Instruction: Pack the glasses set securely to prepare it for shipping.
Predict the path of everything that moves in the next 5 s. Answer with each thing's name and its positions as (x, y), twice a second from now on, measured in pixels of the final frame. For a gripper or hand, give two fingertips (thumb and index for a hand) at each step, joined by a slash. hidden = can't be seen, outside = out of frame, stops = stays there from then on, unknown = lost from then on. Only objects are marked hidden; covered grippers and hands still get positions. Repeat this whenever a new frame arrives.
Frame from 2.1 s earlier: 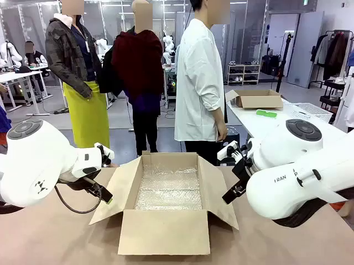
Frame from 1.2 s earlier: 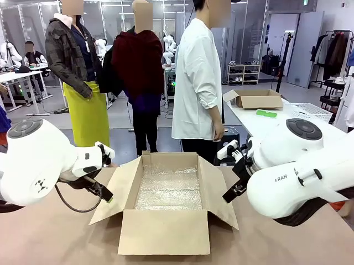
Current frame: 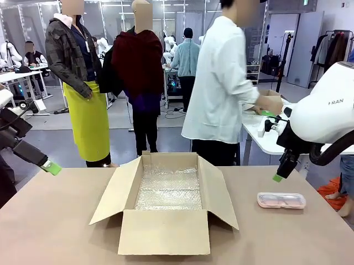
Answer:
pink glasses case with clear lid: (281, 200) (281, 200) (281, 200) (281, 200) (281, 200) (279, 198) (279, 189) (278, 165) (233, 162) (187, 159) (169, 171)
green glasses case with clear lid: hidden hidden hidden hidden (235, 84) (239, 87) (252, 91) (258, 93) hidden hidden hidden
hand on the left: (279, 106)/(279, 114) outside outside outside (243, 79)/(241, 83) (245, 81)/(243, 85) (252, 88)/(255, 100) (257, 91)/(257, 99) outside outside (249, 86)/(251, 93)
hand on the right: (257, 111)/(262, 113) outside outside outside (233, 85)/(235, 90) (235, 88)/(237, 93) (243, 93)/(246, 99) (246, 95)/(248, 101) outside outside outside
robot's right gripper: (283, 162)/(276, 179) (284, 162)/(286, 180) (283, 174)/(292, 191) (280, 187)/(289, 202) (278, 194)/(286, 208) (276, 197)/(281, 207) (276, 189)/(281, 199) (275, 166)/(279, 175) (231, 153)/(231, 162) (188, 158)/(184, 167) (172, 169)/(168, 178)

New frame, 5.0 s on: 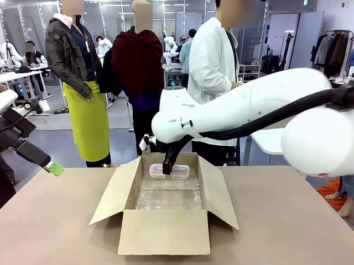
pink glasses case with clear lid: (169, 171) (172, 180) stops
green glasses case with clear lid: hidden hidden (223, 94) (212, 97) (200, 99) (210, 99) hidden hidden hidden (222, 105) (222, 105)
hand on the left: (249, 86)/(251, 93) (253, 90)/(254, 95) (223, 93)/(227, 97) (210, 95)/(215, 102) (197, 98)/(202, 107) (209, 99)/(214, 108) (215, 106)/(218, 112) (215, 105)/(219, 112) (217, 102)/(221, 112) (220, 100)/(223, 112) (220, 100)/(223, 112)
hand on the right: outside outside (223, 94)/(220, 103) (208, 95)/(208, 105) (192, 96)/(196, 108) (205, 97)/(208, 110) (213, 105)/(213, 117) (213, 103)/(213, 117) (213, 101)/(213, 117) stops
robot's right gripper: (172, 169)/(168, 178) (176, 176)/(171, 187) (176, 177)/(171, 189) (176, 176)/(172, 188) (176, 176)/(172, 189) (176, 176)/(172, 188) (179, 150)/(174, 161) (201, 146)/(193, 156) (248, 152)/(233, 159) (278, 159)/(259, 164) (280, 159)/(261, 166)

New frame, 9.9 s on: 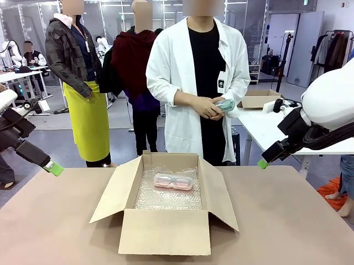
green glasses case with clear lid: (222, 106) (222, 106) (222, 106) (222, 107) (222, 107) (222, 107) (224, 108) (233, 108) (244, 109) (251, 110) (256, 110)
hand on the left: (220, 100)/(222, 113) (220, 100)/(222, 113) (219, 101)/(222, 113) (219, 101)/(221, 114) (218, 101)/(221, 114) (218, 101)/(221, 114) (221, 101)/(224, 114) (229, 102)/(232, 114) (241, 103)/(245, 115) (249, 105)/(253, 116) (258, 110)/(264, 118)
hand on the right: (213, 99)/(213, 118) (213, 99)/(213, 118) (213, 99)/(213, 118) (213, 100)/(213, 118) (212, 100)/(213, 119) (212, 100)/(213, 119) (215, 100)/(215, 119) (223, 101)/(223, 120) (236, 101)/(235, 120) (244, 102)/(243, 120) (250, 104)/(252, 116)

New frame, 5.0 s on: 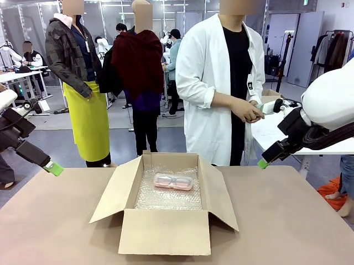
green glasses case with clear lid: (256, 110) (253, 111) (253, 110) (259, 119) (269, 148) (274, 183) (277, 194) (277, 200) stops
hand on the left: (258, 110)/(264, 118) (255, 113)/(260, 119) (255, 113)/(261, 119) (258, 120)/(265, 128) (262, 144)/(270, 156) (264, 177)/(274, 189) (267, 187)/(281, 201) (266, 182)/(278, 194) (259, 151)/(264, 161) (258, 141)/(262, 148) (257, 132)/(264, 139)
hand on the right: (250, 104)/(252, 116) (243, 107)/(248, 114) (240, 107)/(247, 112) (240, 110)/(247, 115) (241, 114)/(245, 121) (241, 113)/(241, 121) (239, 113)/(238, 122) (237, 114)/(236, 122) (237, 114)/(236, 122) (248, 128)/(264, 125) (247, 123)/(254, 124)
robot's right gripper: (280, 159)/(261, 166) (280, 159)/(261, 166) (280, 159)/(261, 166) (280, 159)/(261, 166) (280, 159)/(261, 166) (280, 159)/(261, 166) (280, 159)/(261, 166) (280, 159)/(261, 166) (280, 159)/(261, 166) (283, 152)/(265, 159) (292, 158)/(273, 164)

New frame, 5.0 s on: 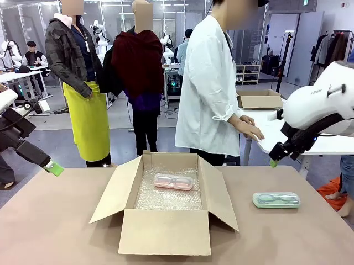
green glasses case with clear lid: (277, 200) (277, 200) (277, 200) (277, 200) (277, 200) (277, 200) (277, 200) (277, 200) (279, 179) (253, 167) (207, 164)
hand on the left: (257, 132)/(264, 139) (249, 128)/(250, 135) (250, 108)/(246, 116) (272, 114)/(274, 121) (275, 116)/(278, 123) (280, 116)/(279, 125) (272, 126)/(270, 133) (273, 120)/(270, 125) (276, 104)/(277, 110) outside outside
hand on the right: (247, 123)/(254, 124) (243, 115)/(247, 116) outside (265, 105)/(270, 104) outside outside outside (259, 99)/(264, 98) outside outside outside
robot's right gripper: (292, 158)/(273, 164) (293, 167)/(275, 173) (284, 169)/(285, 182) (276, 168)/(282, 184) (273, 176)/(280, 192) (272, 192)/(279, 208) (274, 200)/(280, 214) (275, 202)/(278, 209) (277, 179)/(281, 190) (264, 164)/(266, 174) (210, 161)/(208, 172)

